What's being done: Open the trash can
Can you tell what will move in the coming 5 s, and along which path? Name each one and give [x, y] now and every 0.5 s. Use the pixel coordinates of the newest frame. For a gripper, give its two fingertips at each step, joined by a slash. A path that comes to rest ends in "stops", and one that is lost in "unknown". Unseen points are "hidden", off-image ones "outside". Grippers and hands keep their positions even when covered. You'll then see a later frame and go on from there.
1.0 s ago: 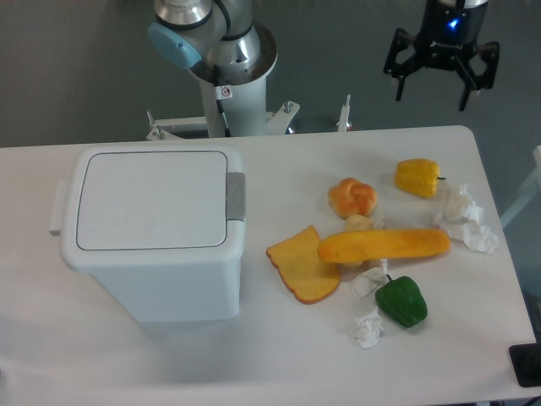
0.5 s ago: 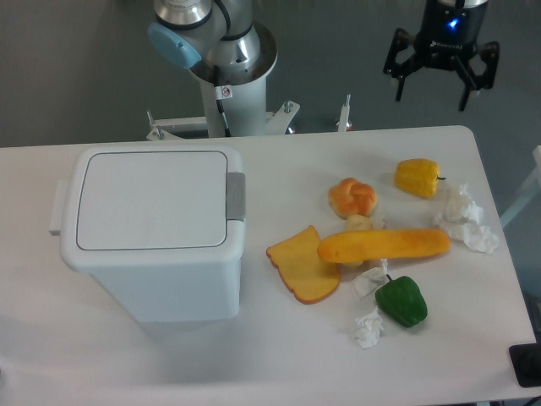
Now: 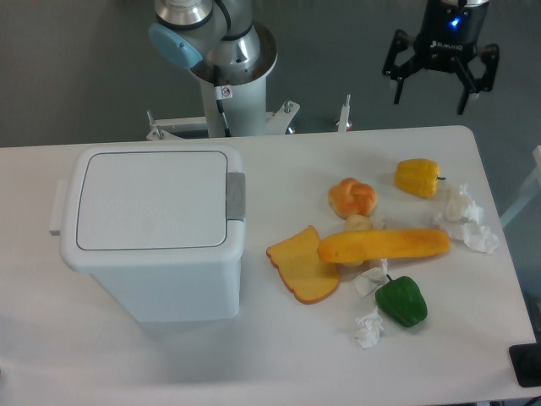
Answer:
gripper: [457, 110]/[399, 101] [451, 112]/[393, 102] [452, 125]/[395, 123] [427, 149]/[372, 148] [405, 166]/[356, 163] [378, 176]/[330, 173] [351, 188]/[301, 184] [321, 199]/[271, 194] [306, 205]/[256, 199] [304, 206]/[254, 200] [302, 206]/[252, 201]

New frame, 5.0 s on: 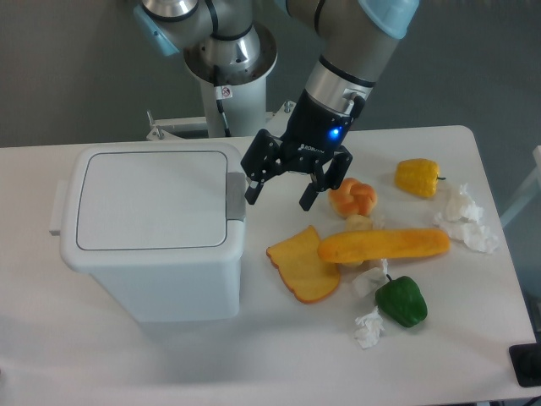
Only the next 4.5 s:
white trash can lid: [152, 200] [152, 200] [151, 200] [84, 172] [68, 164] stops
gripper: [302, 206]/[252, 201] [300, 207]/[251, 201] [299, 207]/[249, 201] [298, 207]/[249, 202] [298, 207]/[249, 202] [306, 207]/[255, 200] [352, 198]/[295, 189] [386, 193]/[325, 182] [413, 175]/[354, 163] [415, 170]/[360, 154]

